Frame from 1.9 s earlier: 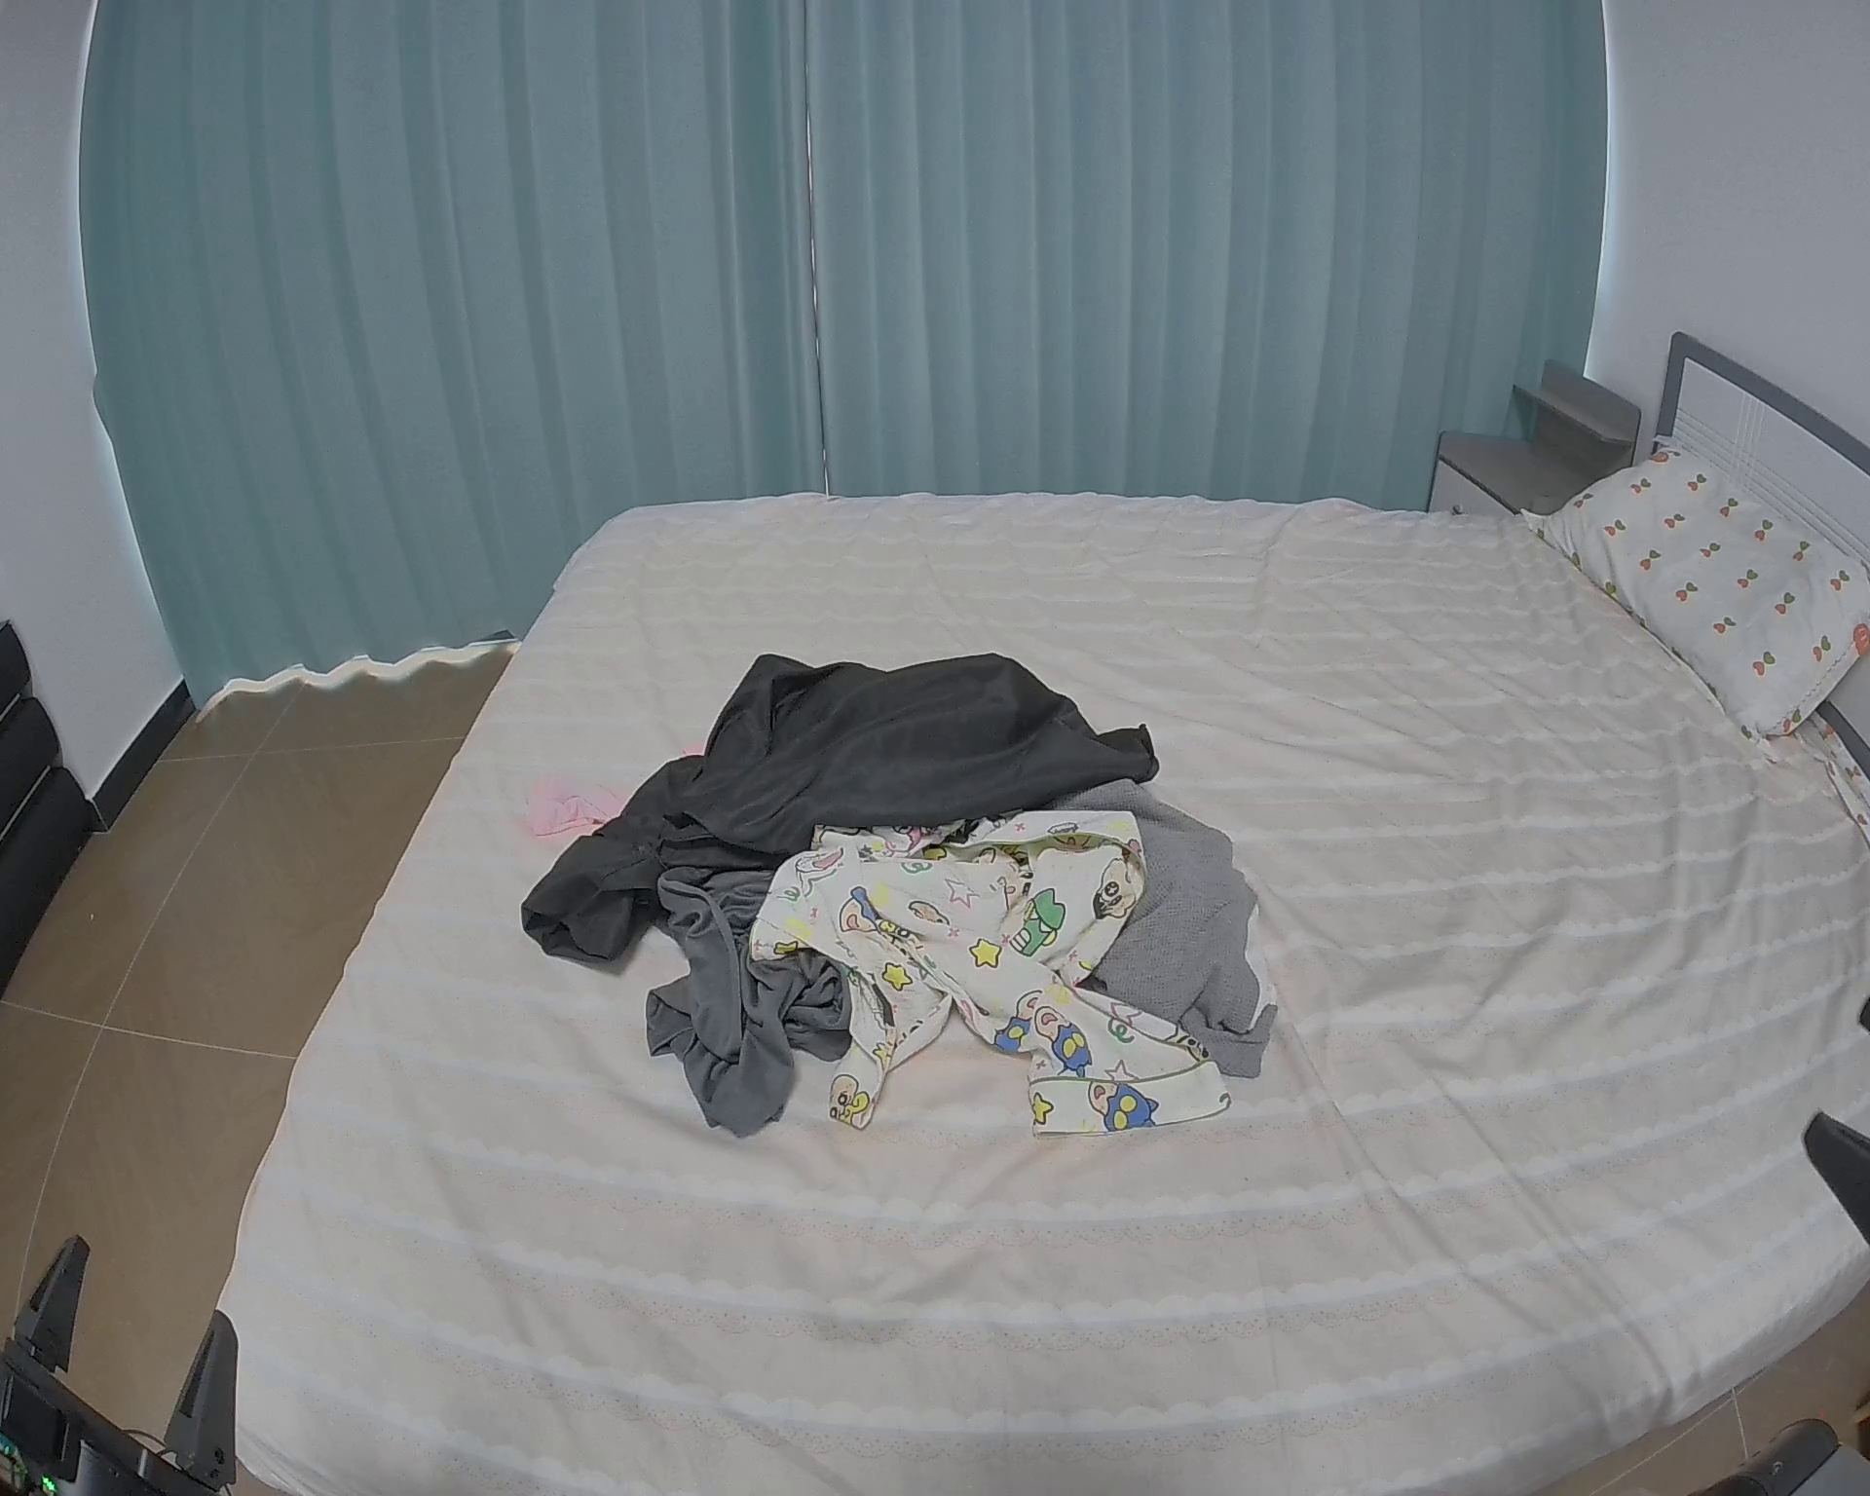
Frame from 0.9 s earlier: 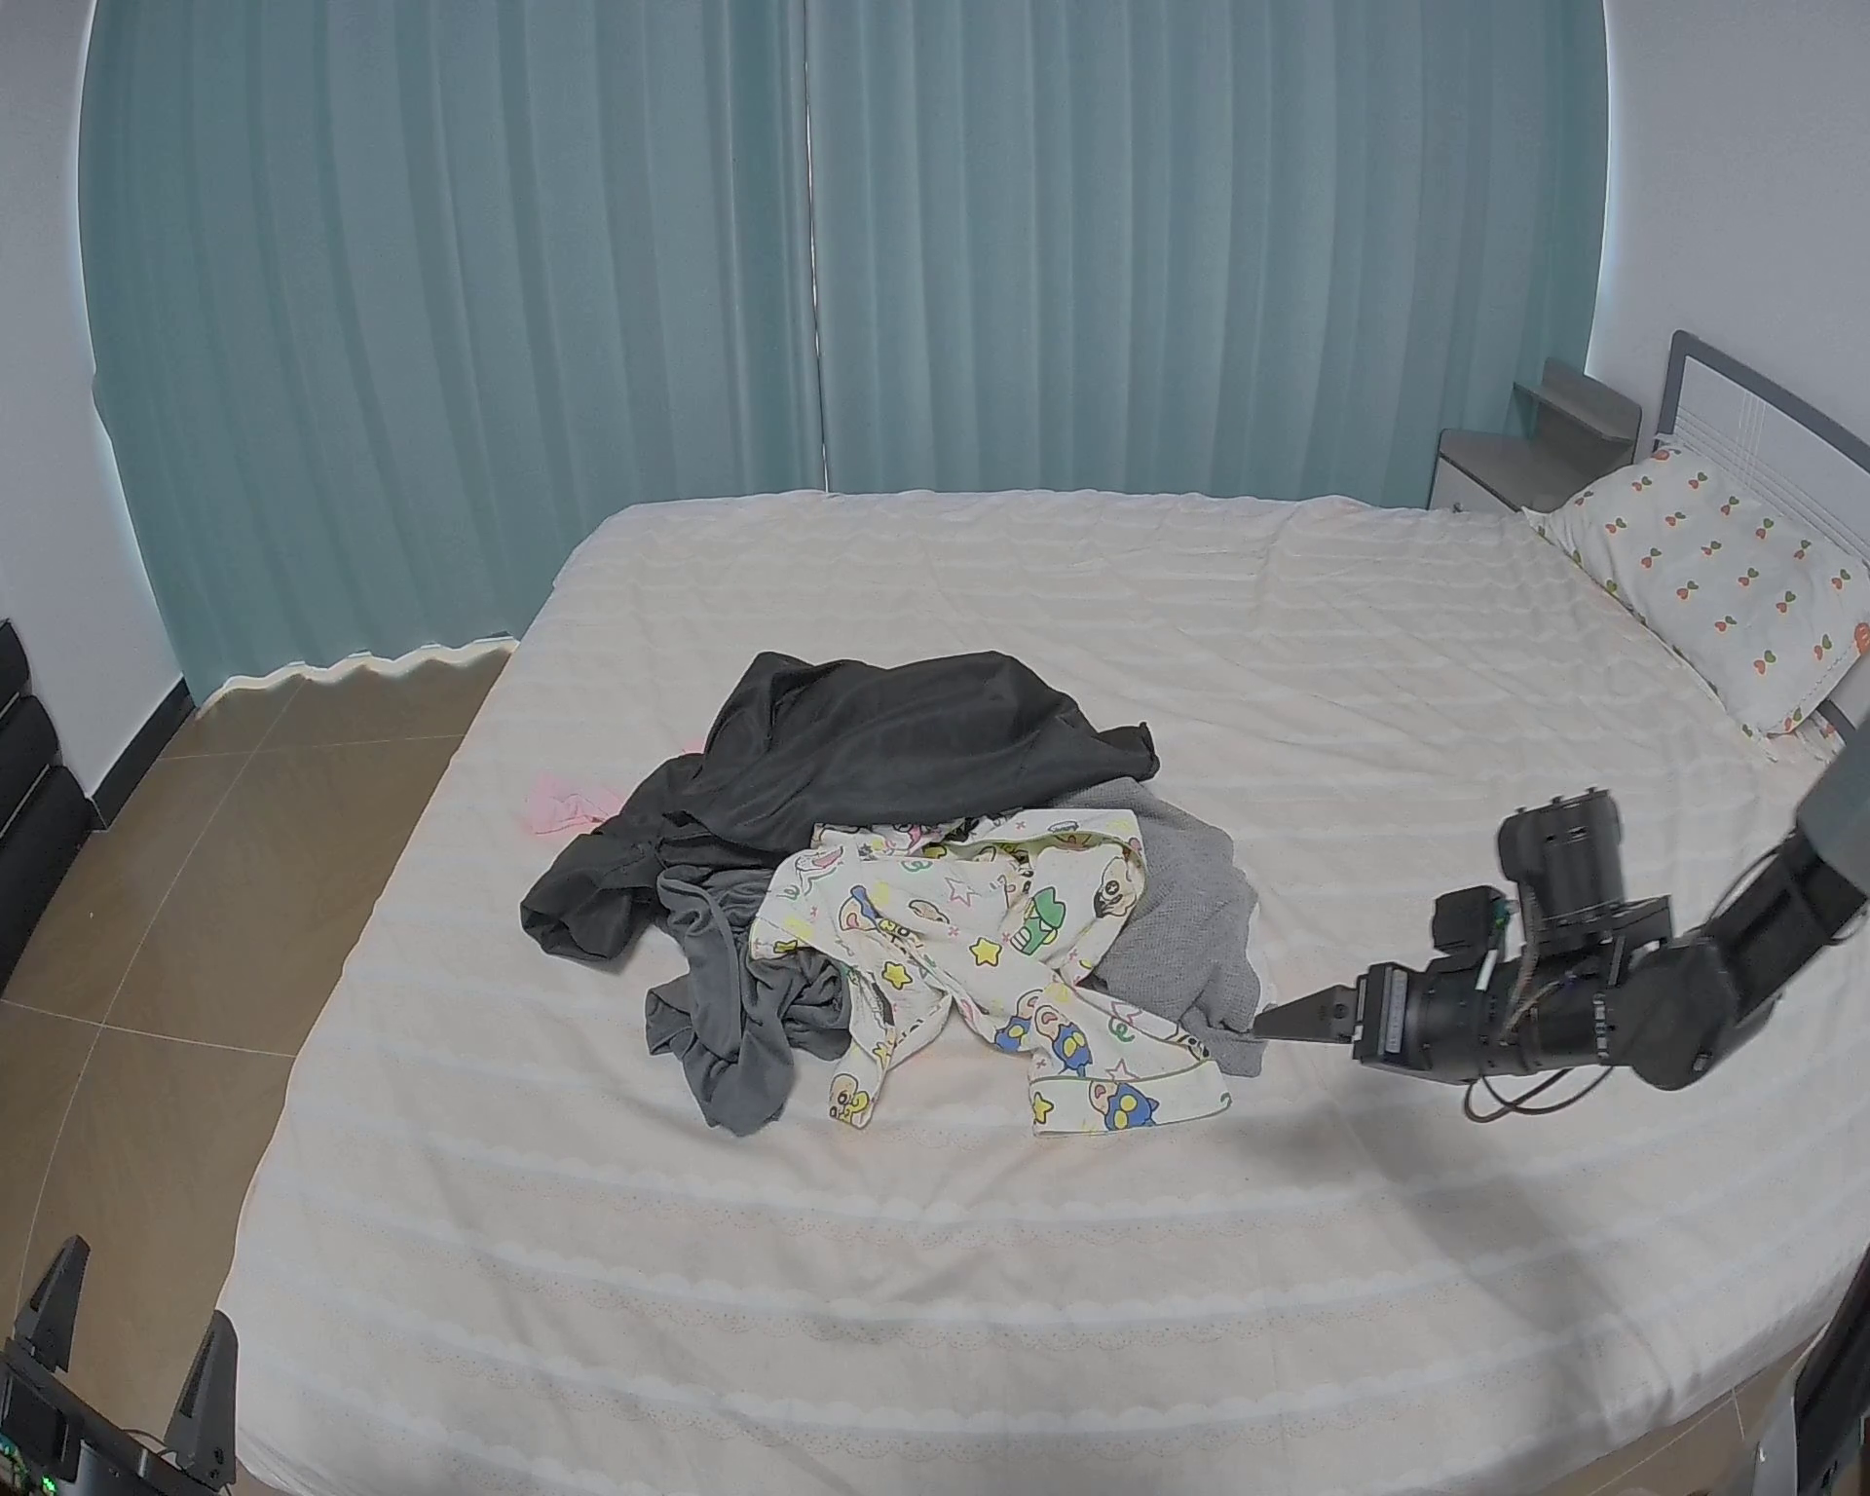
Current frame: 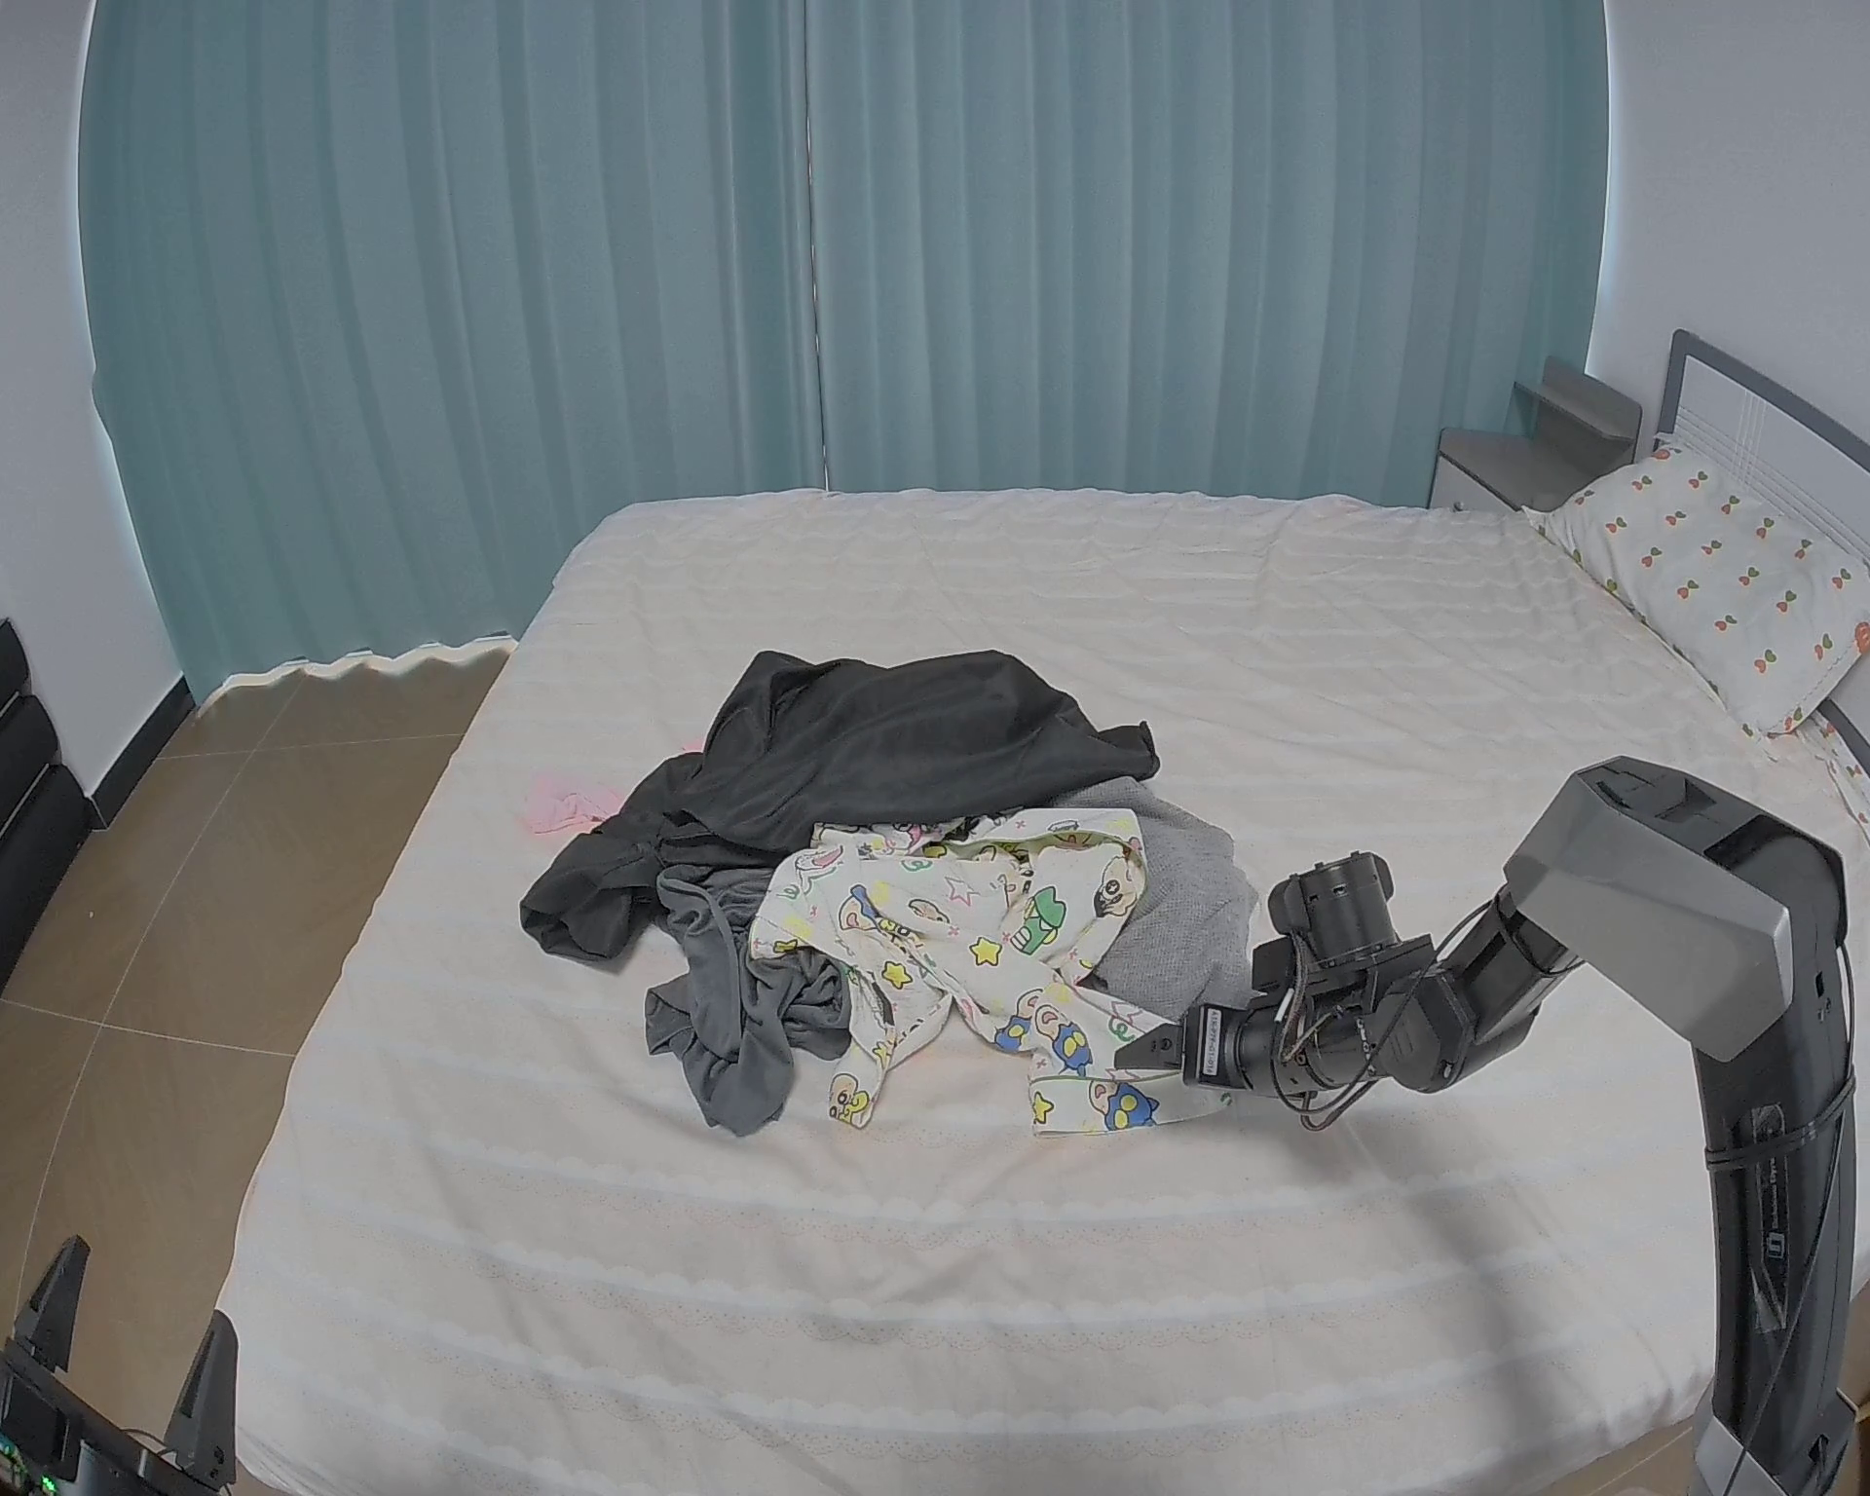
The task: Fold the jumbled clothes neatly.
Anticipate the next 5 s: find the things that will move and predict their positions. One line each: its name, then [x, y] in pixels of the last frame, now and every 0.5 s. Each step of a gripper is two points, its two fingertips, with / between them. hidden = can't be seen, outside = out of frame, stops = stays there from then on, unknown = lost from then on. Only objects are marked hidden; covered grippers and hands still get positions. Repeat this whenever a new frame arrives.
white cartoon-print pajama shirt: [979, 953] [979, 953] [981, 955] [984, 957] [1000, 951] [1026, 942] [1057, 927] [1118, 873] [1182, 823] [1200, 841] [1219, 860]
robot's left gripper: [86, 1244]/[220, 1315] [86, 1244]/[220, 1315] [86, 1244]/[220, 1315] [86, 1244]/[220, 1315] [86, 1244]/[220, 1316] [88, 1244]/[223, 1318] outside/[80, 1209] [134, 976]/[243, 1072] [501, 1066]/[639, 1199] [699, 1033]/[841, 1130] [840, 1042]/[971, 1117]
robot's right gripper: [1121, 1057]/[1224, 1075] [1098, 1058]/[1204, 1074] [1154, 1087]/[1161, 1087] [1181, 1103]/[1185, 1104] [1242, 1040]/[1246, 1040] [1315, 932]/[1319, 932] [1368, 786]/[1372, 788] [1410, 552]/[1413, 555] [1379, 397]/[1381, 402] stops

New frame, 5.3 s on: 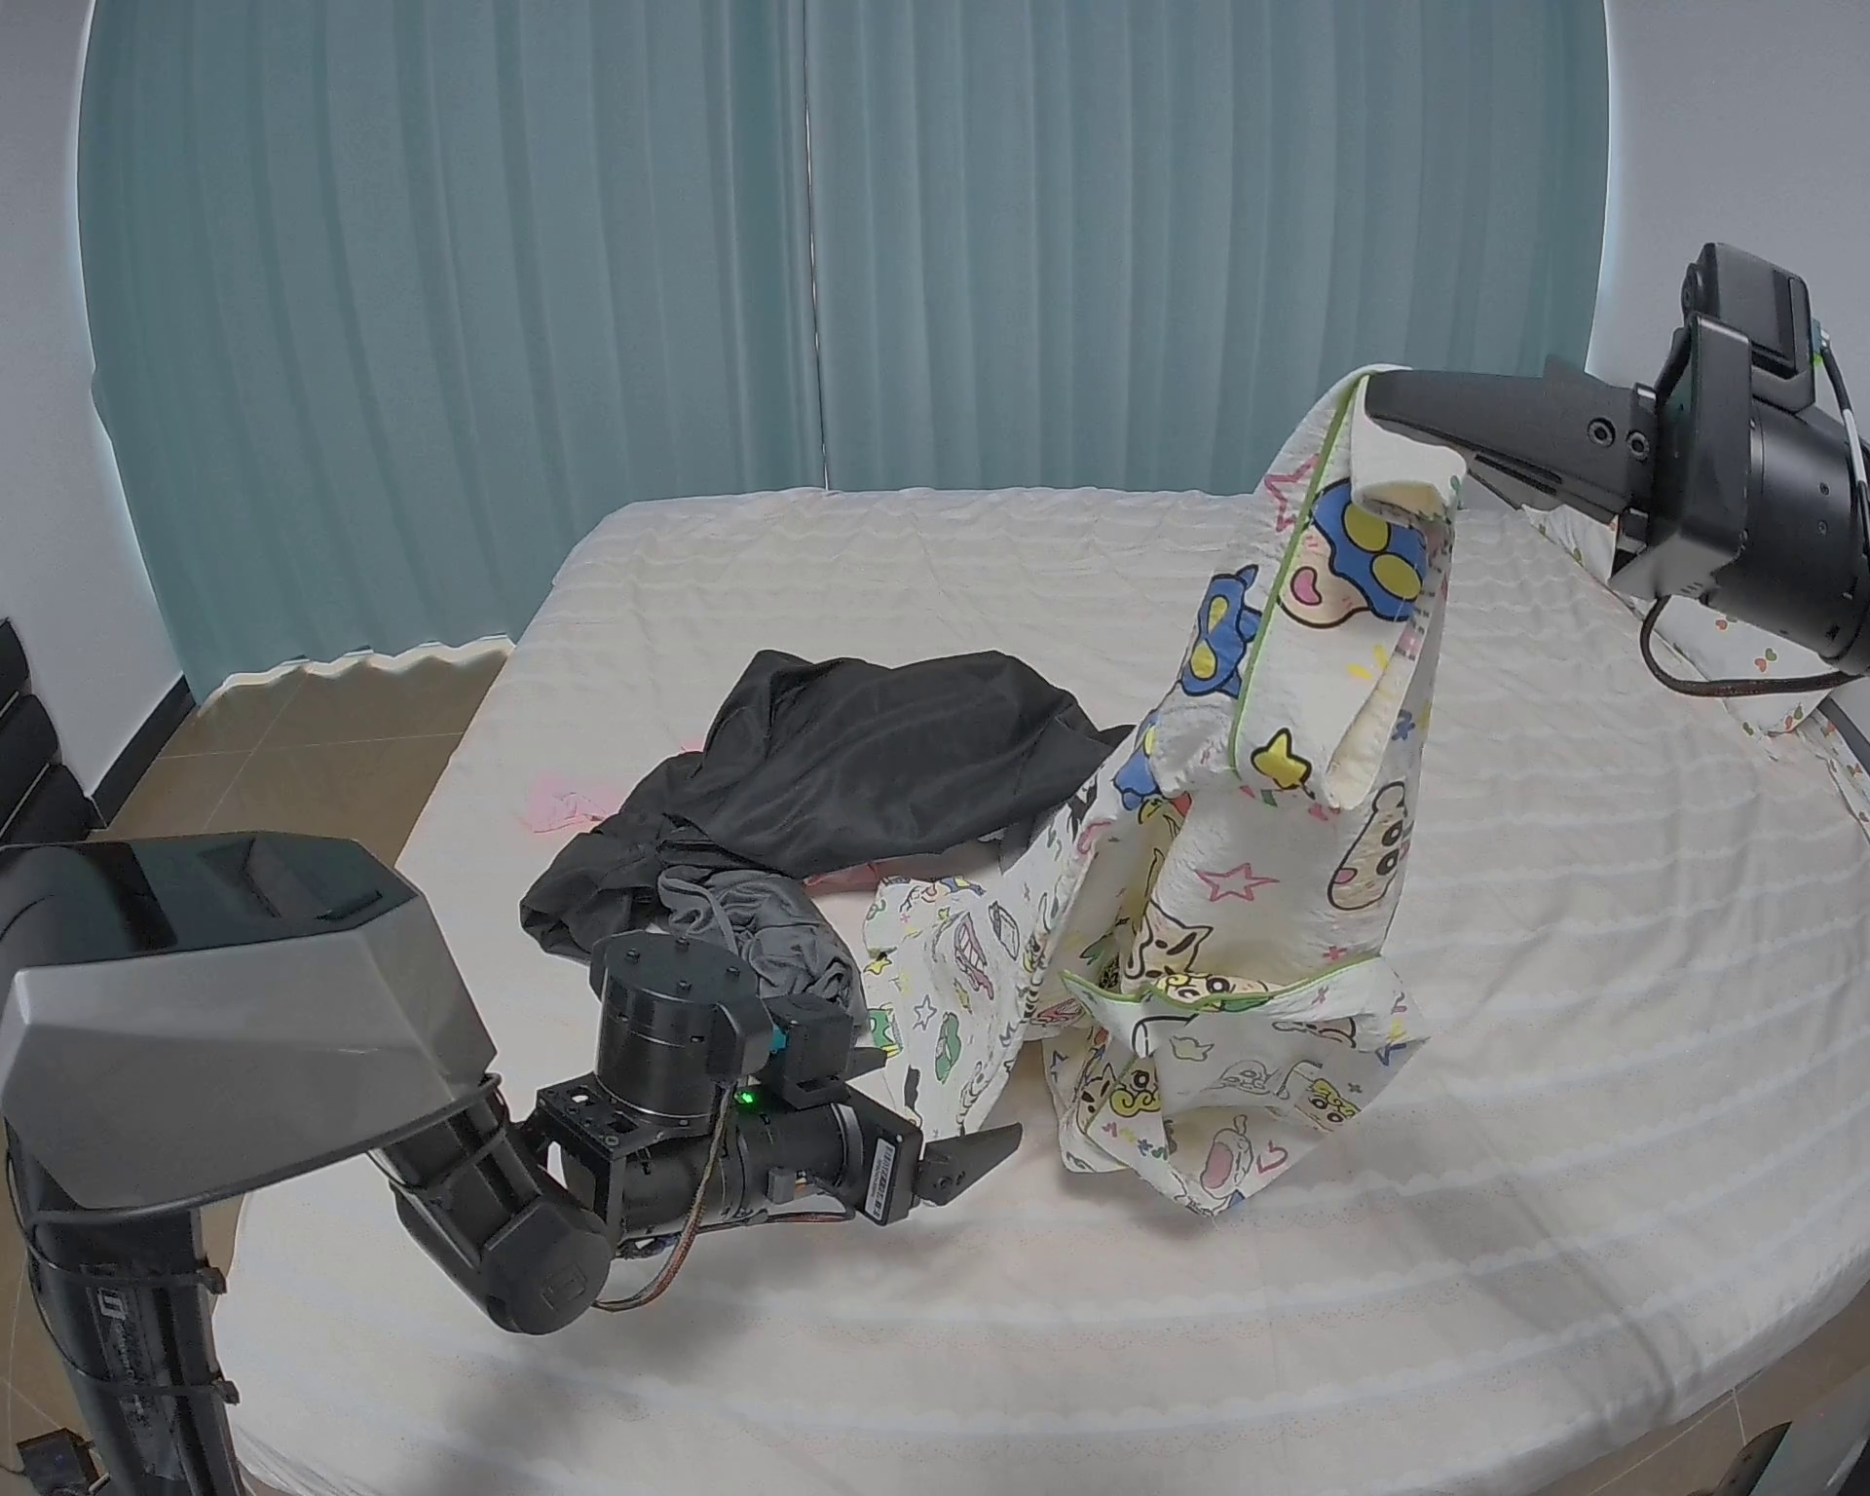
white cartoon-print pajama shirt: [1230, 871] [1242, 851] [1254, 831] [1271, 830] [1274, 871] [1263, 905] [1171, 893] [1023, 853] [993, 789] [1028, 865] [1040, 912]
robot's left gripper: [880, 1057]/[1009, 1124] [901, 1029]/[1035, 1079] [895, 1031]/[1027, 1073] [891, 1068]/[1006, 1106] [893, 1155]/[899, 1157] [769, 959]/[776, 960] [630, 599]/[637, 598] [552, 451]/[560, 448] [601, 386]/[608, 382] [628, 603]/[635, 599] [620, 705]/[626, 701]
robot's right gripper: [1369, 384]/[1371, 389] [1361, 373]/[1363, 378] [1403, 266]/[1403, 274] [1426, 239]/[1426, 247] [1431, 300]/[1432, 306] [1538, 409]/[1540, 414] [1628, 402]/[1630, 406] [1594, 397]/[1596, 402] [1438, 270]/[1441, 275] [1381, 476]/[1384, 481] [1361, 594]/[1364, 598]

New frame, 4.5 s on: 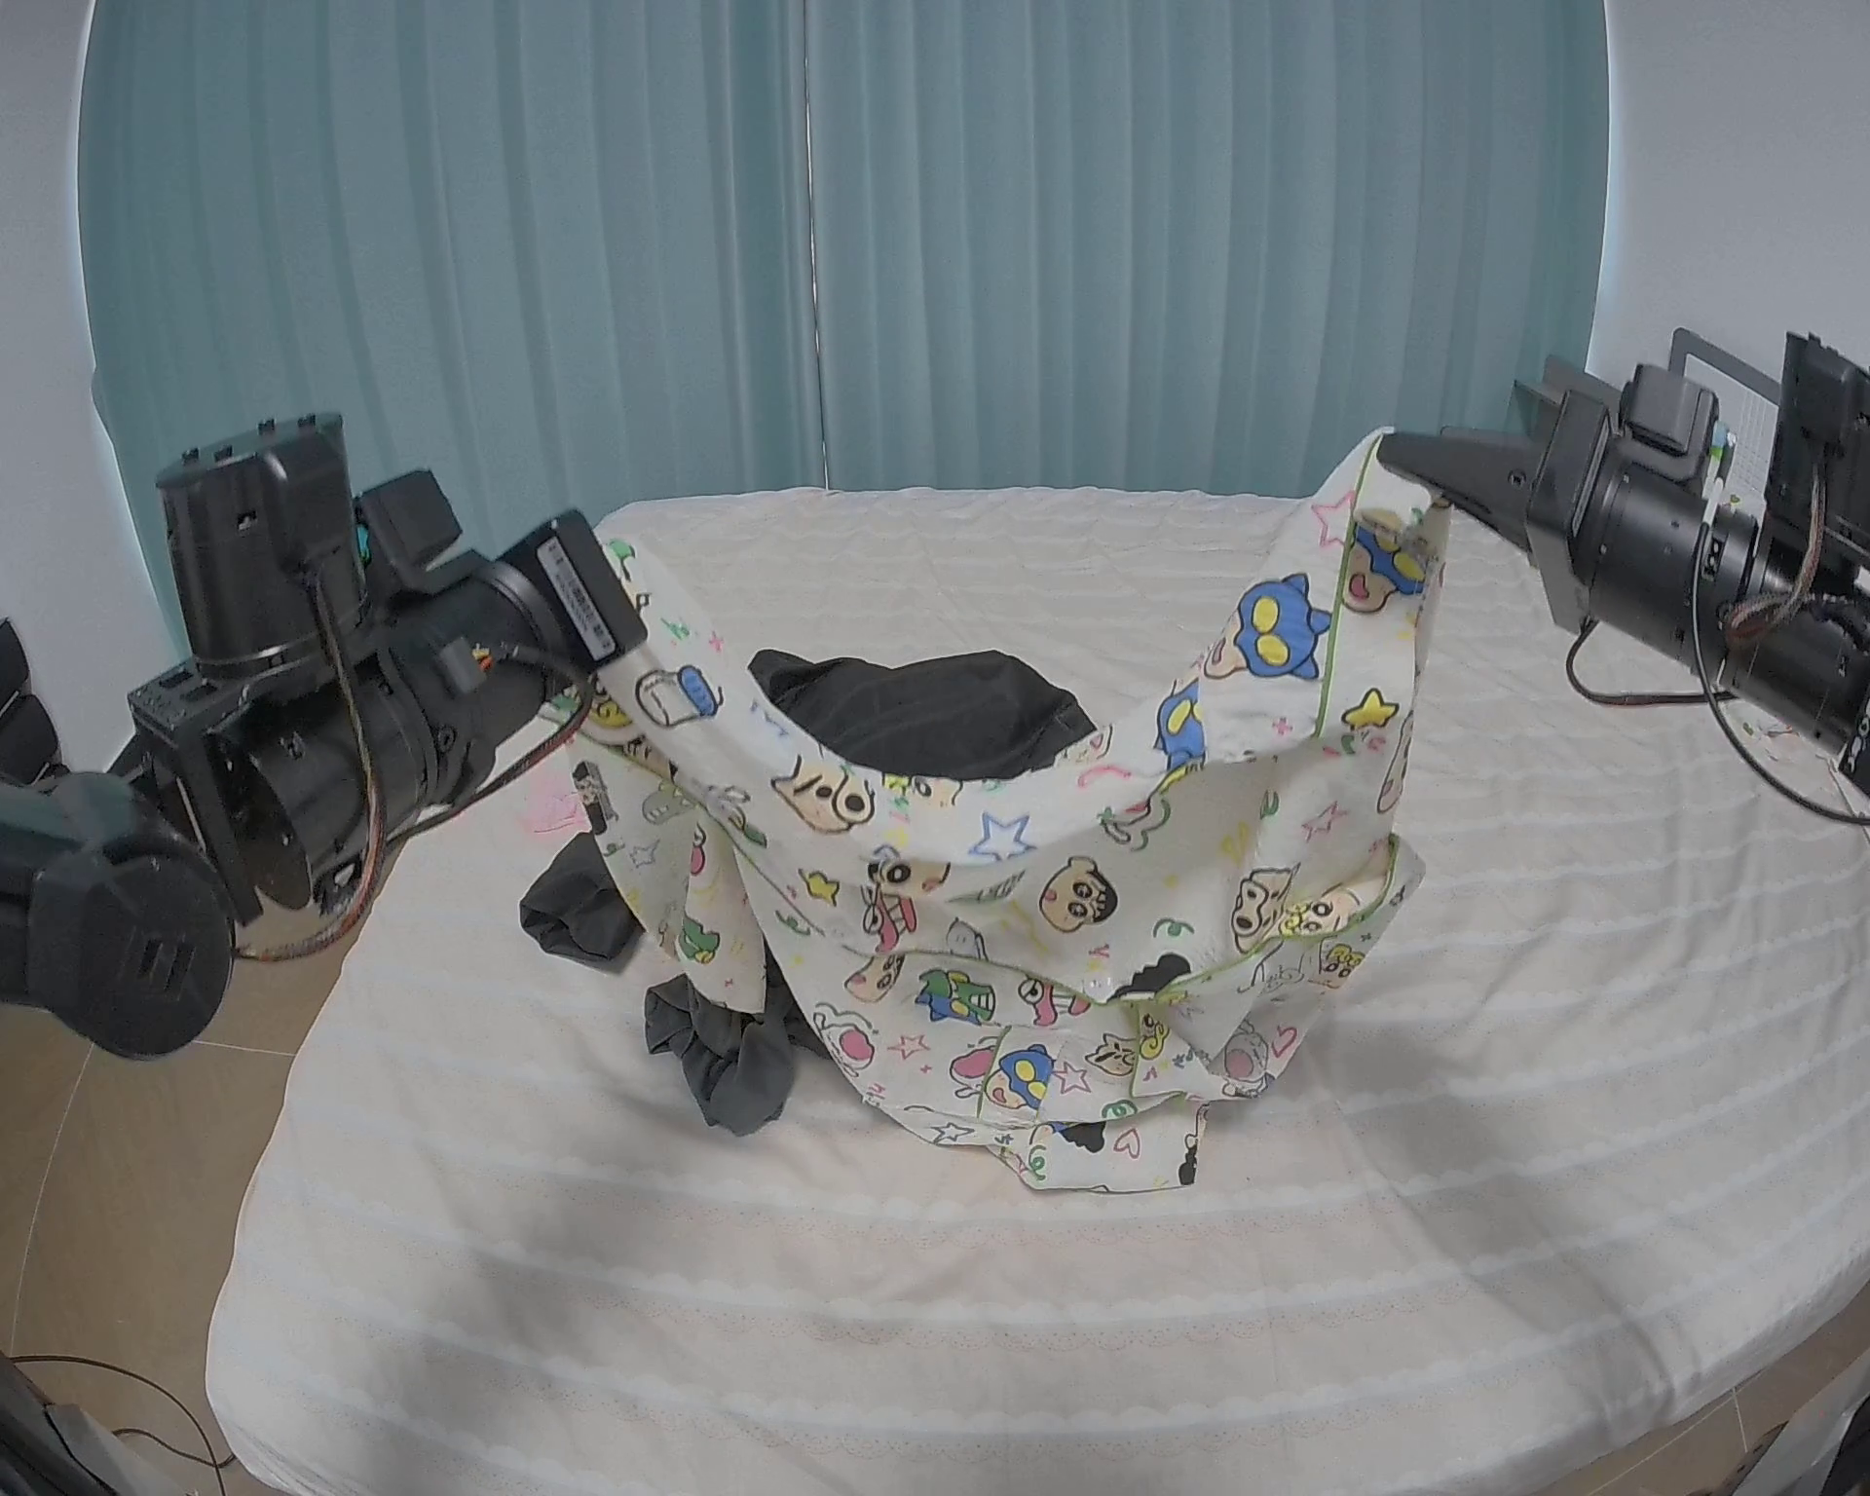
white cartoon-print pajama shirt: [1028, 865] [1040, 912] [1052, 958] [1063, 958] [1067, 967] [1062, 988] [1061, 1004] [1075, 996] [1075, 1002] [1075, 1008] [1072, 1018]
robot's left gripper: [628, 603]/[635, 599] [620, 705]/[626, 701] [624, 757]/[630, 754] [628, 807]/[635, 804] [670, 847]/[677, 843] [681, 845]/[687, 841] [705, 844]/[712, 841] stops
robot's right gripper: [1381, 476]/[1384, 481] [1361, 594]/[1364, 598] [1357, 604]/[1360, 609] [1352, 649]/[1354, 654] [1395, 652]/[1397, 657] [1419, 628]/[1420, 634] [1450, 583]/[1451, 589] [1485, 564]/[1487, 570] [1493, 560]/[1494, 565] [1485, 554]/[1486, 560] [1469, 542]/[1471, 548]

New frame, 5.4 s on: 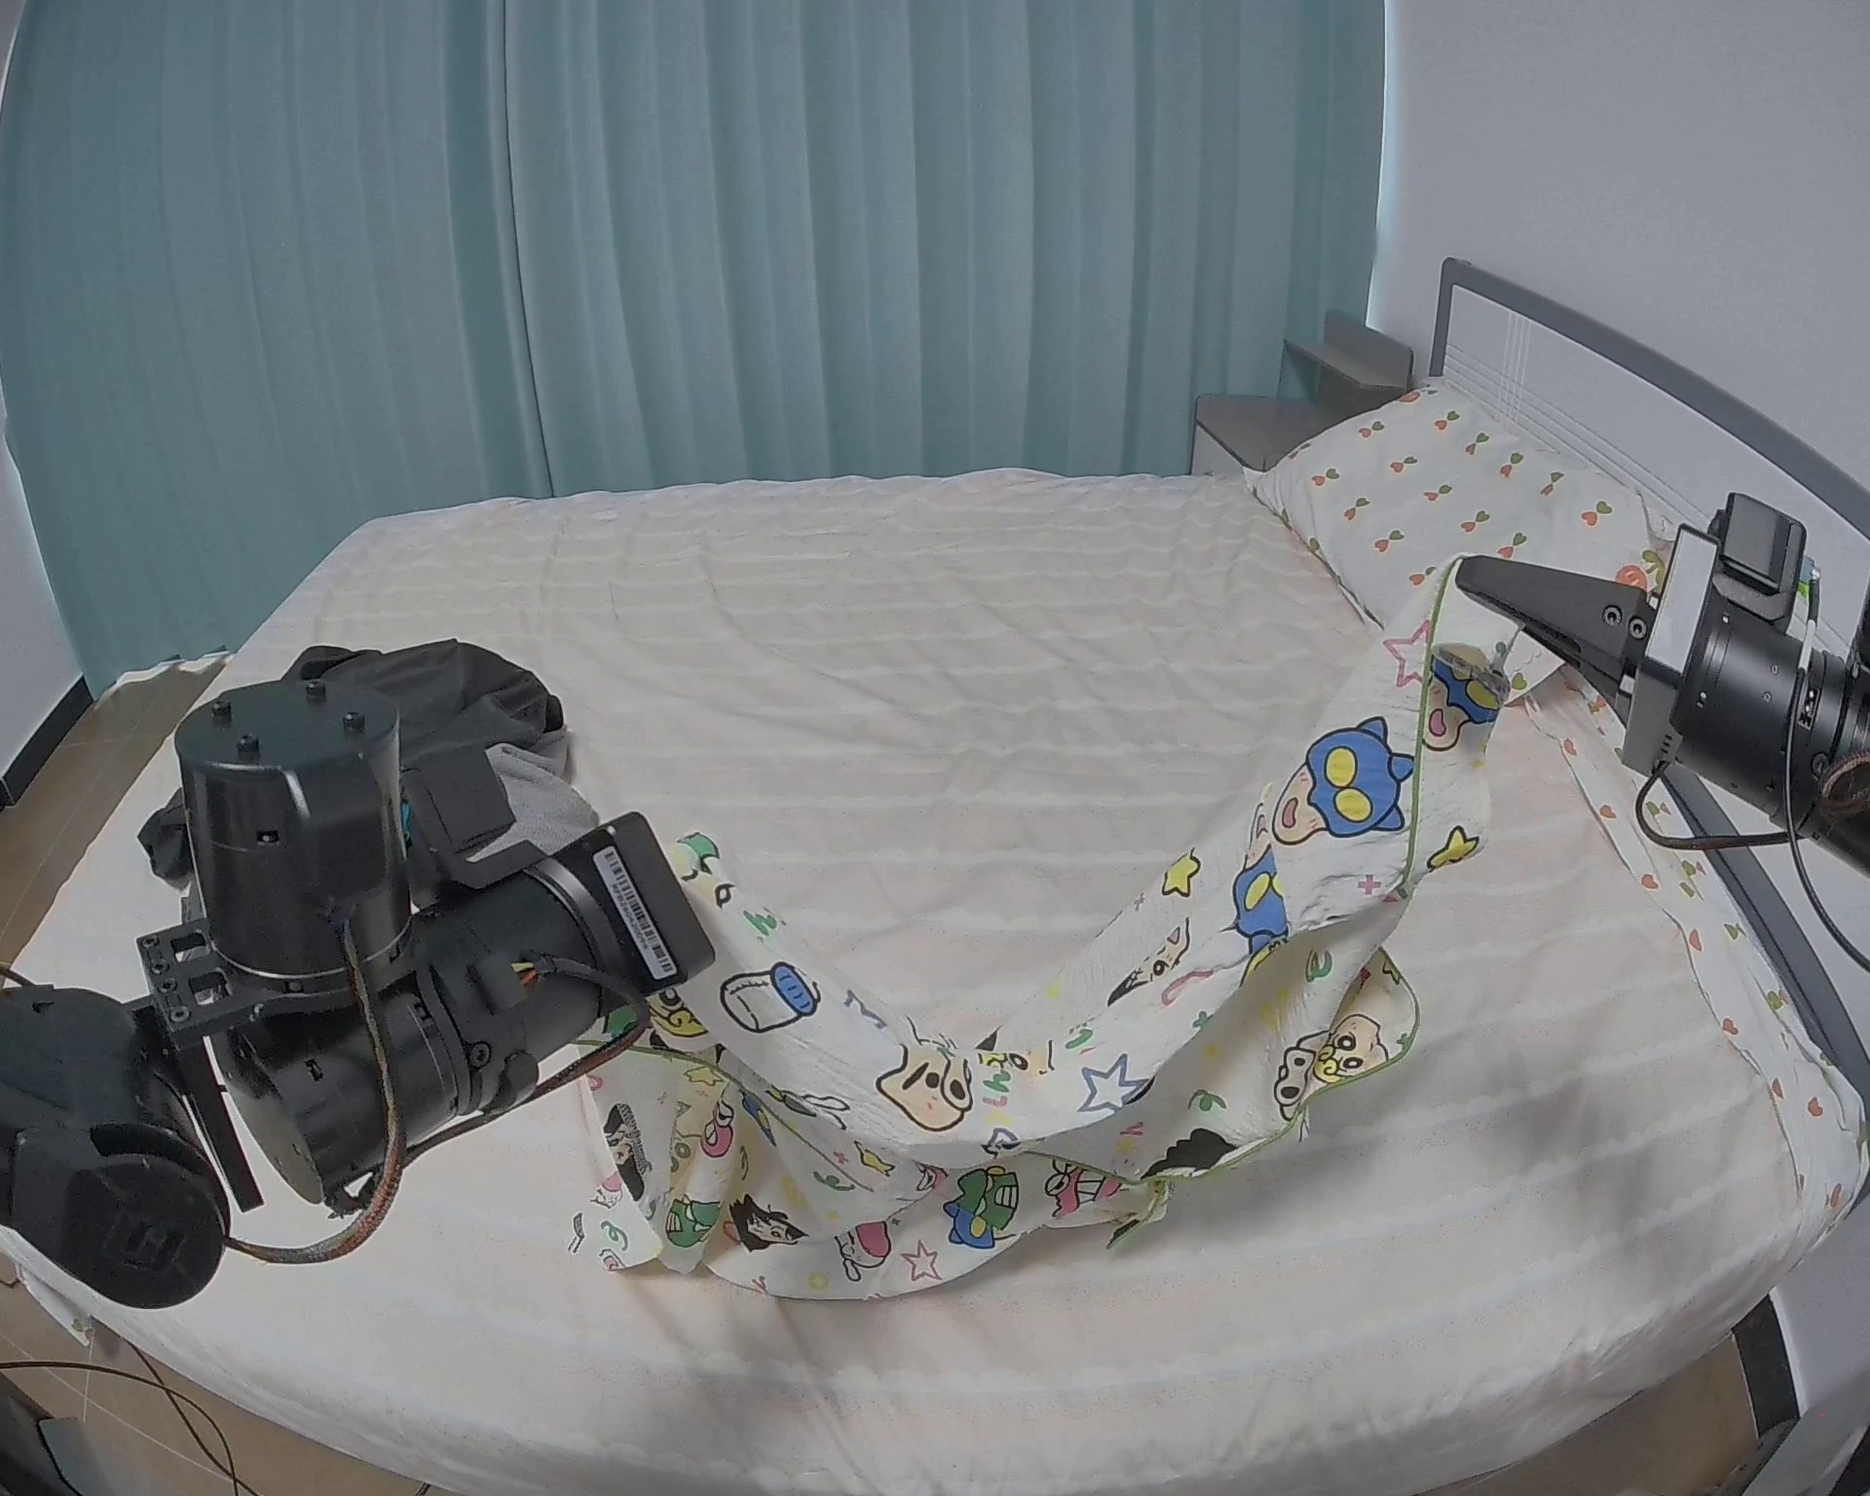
white cartoon-print pajama shirt: [1069, 1026] [1087, 1026] [1160, 1031] [1154, 1042] [1149, 1052] [1131, 1064] [1102, 1086] [1081, 1120] [1059, 1153] stops
robot's left gripper: [709, 863]/[717, 859] [697, 874]/[704, 870] [630, 870]/[637, 866] [554, 887]/[560, 884] [625, 899]/[631, 896] [699, 863]/[705, 859] [779, 833]/[785, 830] [803, 834]/[809, 831] [804, 860]/[809, 858] [778, 847]/[783, 844] [684, 885]/[780, 823]
robot's right gripper: [1464, 576]/[1465, 582] [1506, 614]/[1506, 619] [1683, 626]/[1679, 630] [1736, 610]/[1731, 614] [1630, 559]/[1628, 564] [1515, 551]/[1515, 555] [1434, 587]/[1436, 591] [1374, 628]/[1377, 632] [1324, 649]/[1327, 651] [1296, 684]/[1299, 686] [1252, 683]/[1325, 740]

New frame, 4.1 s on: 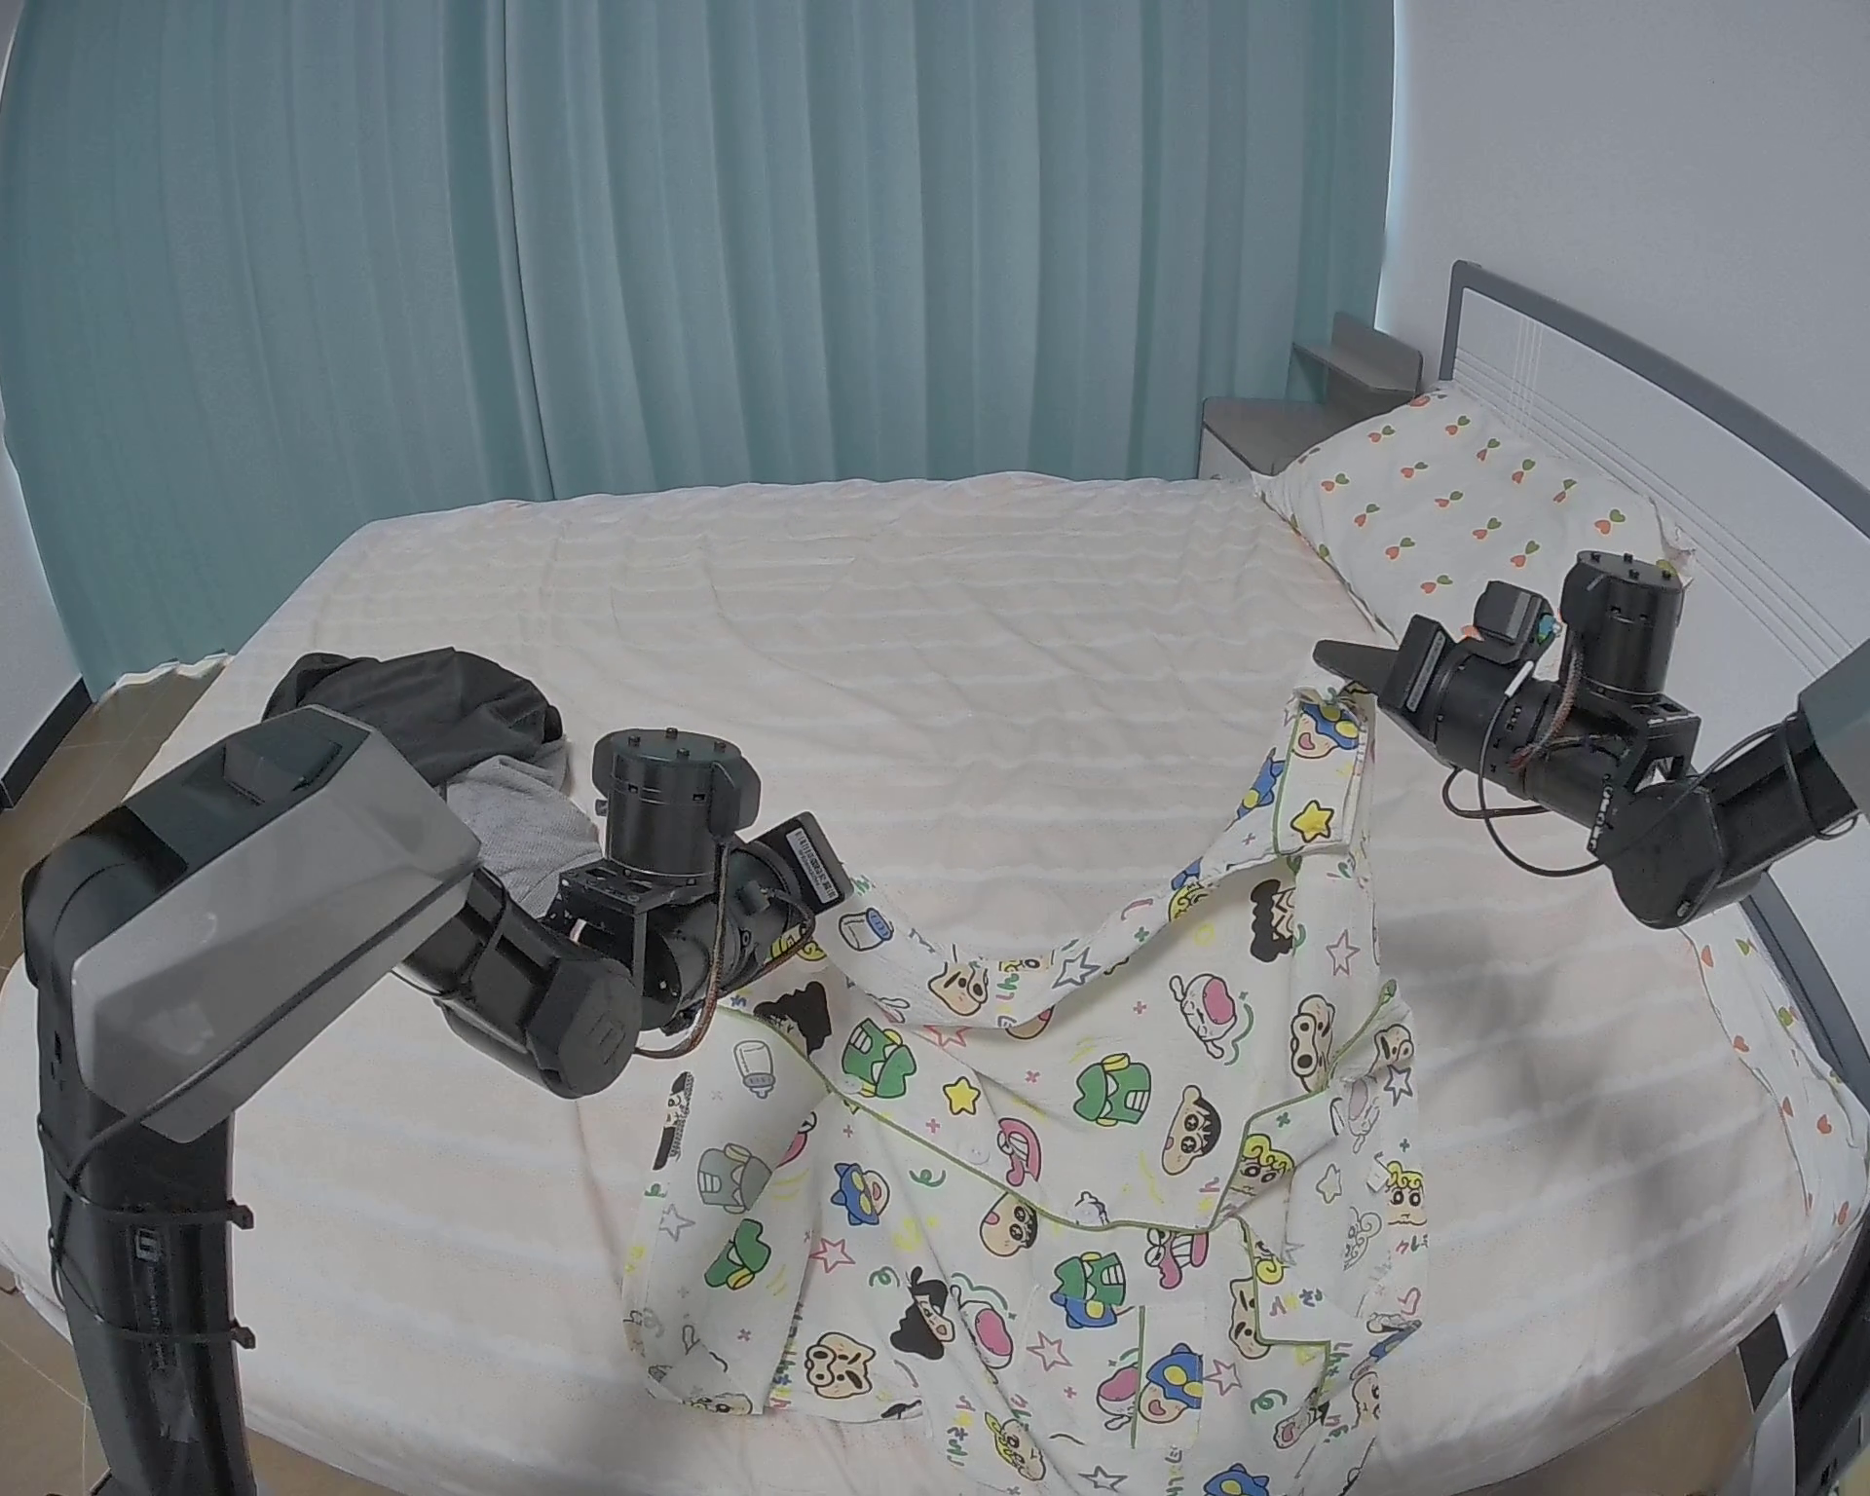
robot's left gripper: [804, 860]/[809, 857] [770, 849]/[774, 847] [665, 881]/[760, 817] [621, 857]/[711, 790] [606, 872]/[698, 804] [607, 906]/[698, 830] [608, 920]/[696, 839] [627, 1015]/[719, 937] [643, 1137]/[741, 1063] [657, 1233]/[762, 1169] [668, 1252]/[784, 1196]
robot's right gripper: [1316, 657]/[1320, 660] [1286, 694]/[1292, 699] [1266, 691]/[1337, 751] [1274, 665]/[1329, 750] [1289, 776]/[1345, 870] [1303, 829]/[1358, 926] [1278, 630]/[1345, 729] [1269, 779]/[1354, 857] [1301, 958]/[1384, 1006] [1305, 1113]/[1383, 1148] [1306, 1119]/[1384, 1153]

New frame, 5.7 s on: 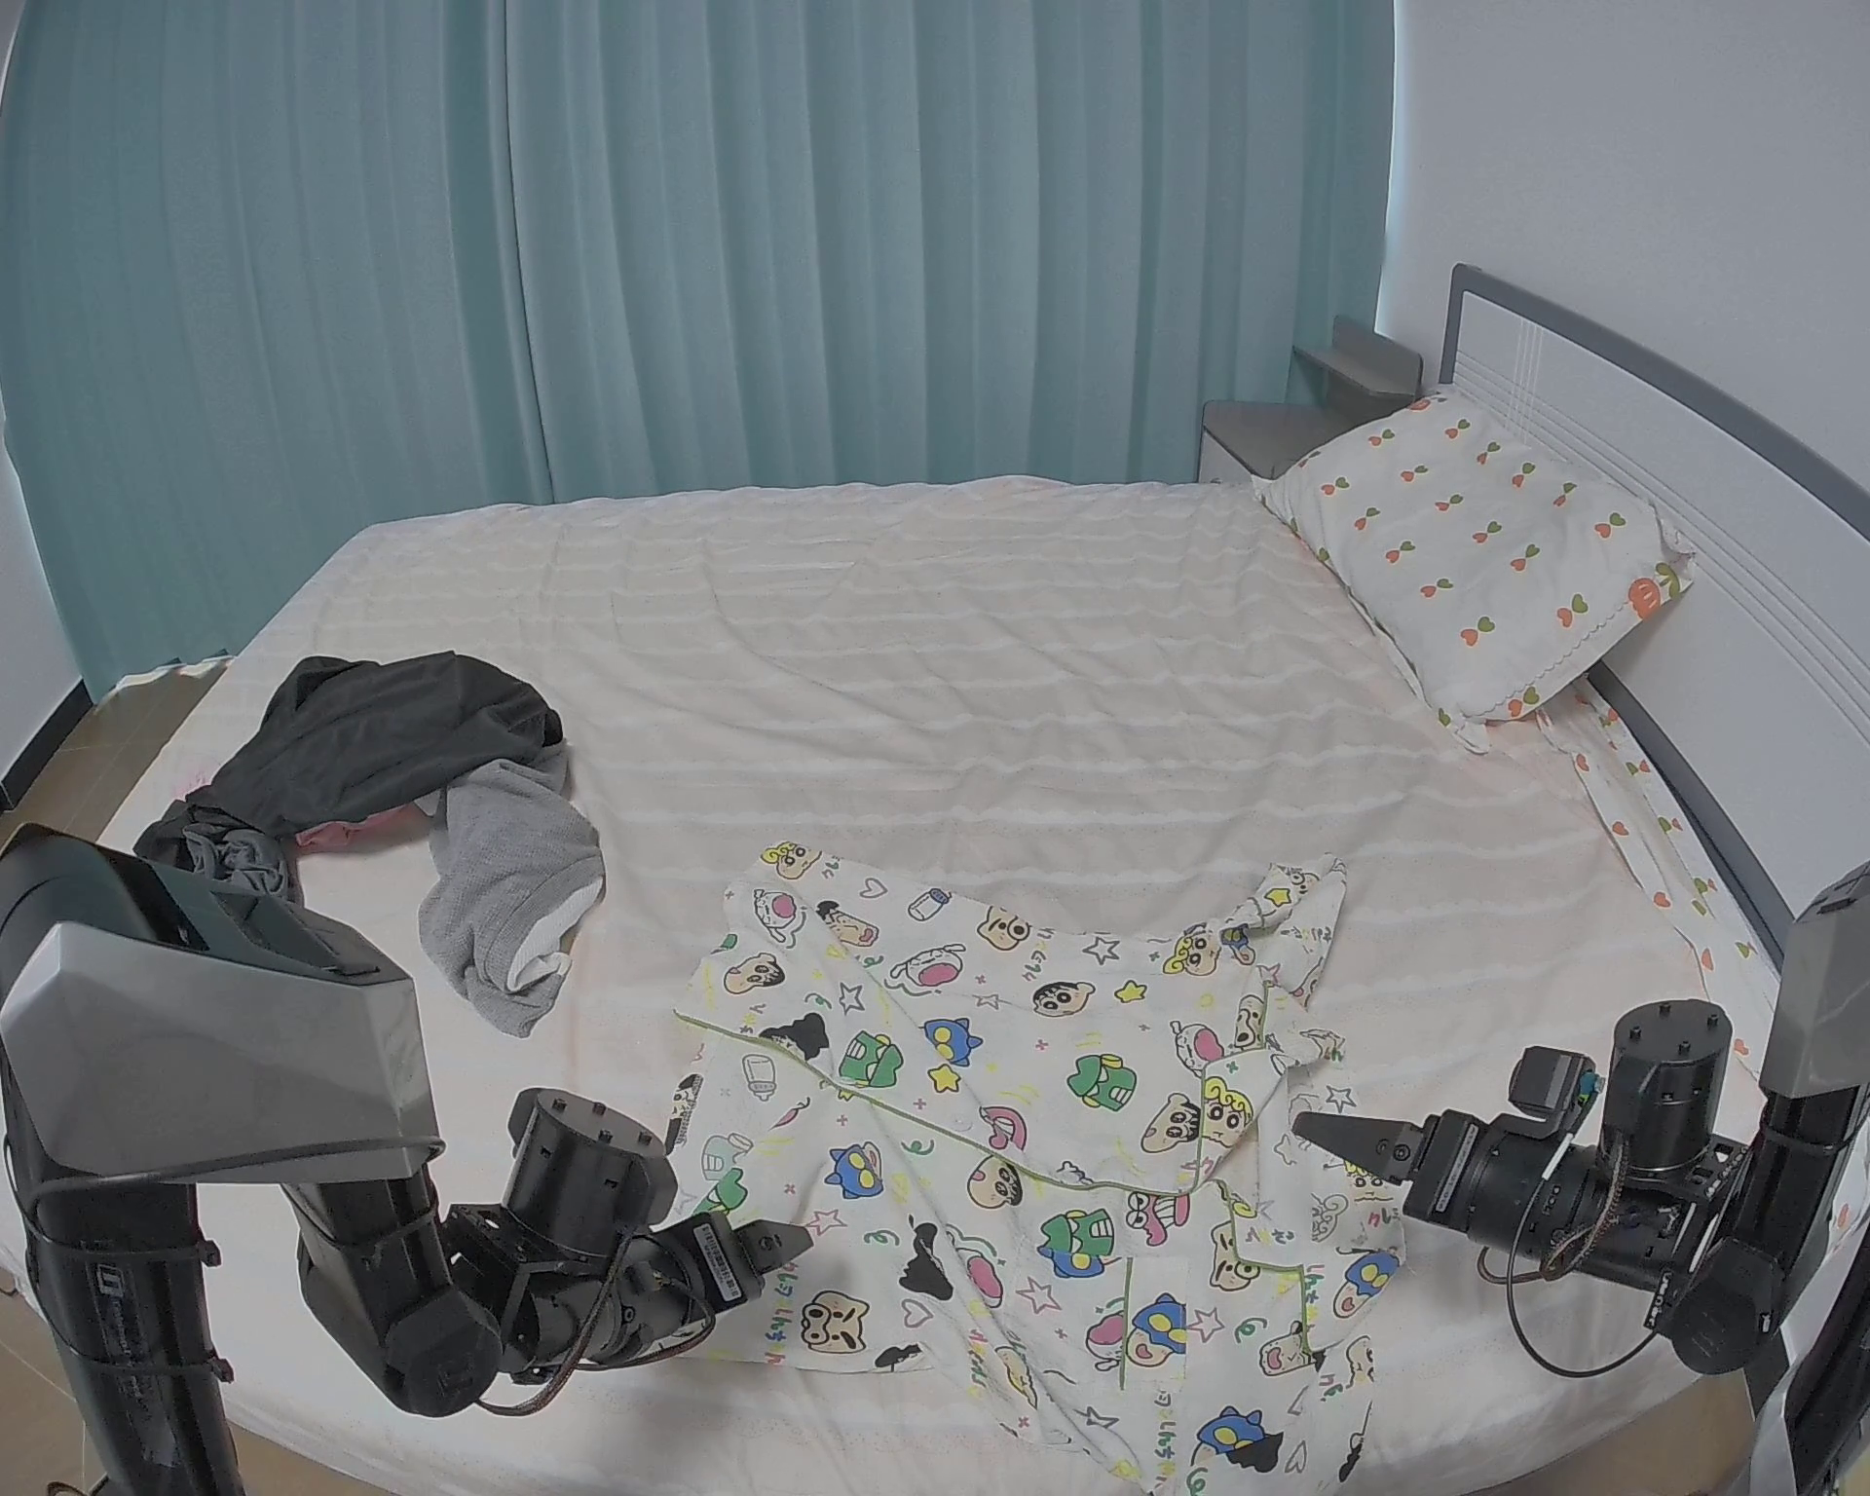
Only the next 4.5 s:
robot's left gripper: [675, 1290]/[799, 1241] [679, 1265]/[805, 1217] [714, 1233]/[734, 1226] [666, 1126]/[672, 1123] [625, 1106]/[630, 1104] [568, 1099]/[662, 1054] [609, 1135]/[693, 1058] [627, 1139]/[698, 1054] [623, 1159]/[696, 1074] [613, 1153]/[686, 1068]
robot's right gripper: [1303, 1121]/[1383, 1154] [1303, 1121]/[1382, 1155] [1302, 1122]/[1382, 1155] [1304, 1126]/[1384, 1158] [1305, 1126]/[1386, 1156] [1326, 1095]/[1404, 1132] [1294, 1028]/[1369, 1078] [1322, 1038]/[1399, 1090] [1315, 1083]/[1395, 1132] [1297, 1117]/[1384, 1151]

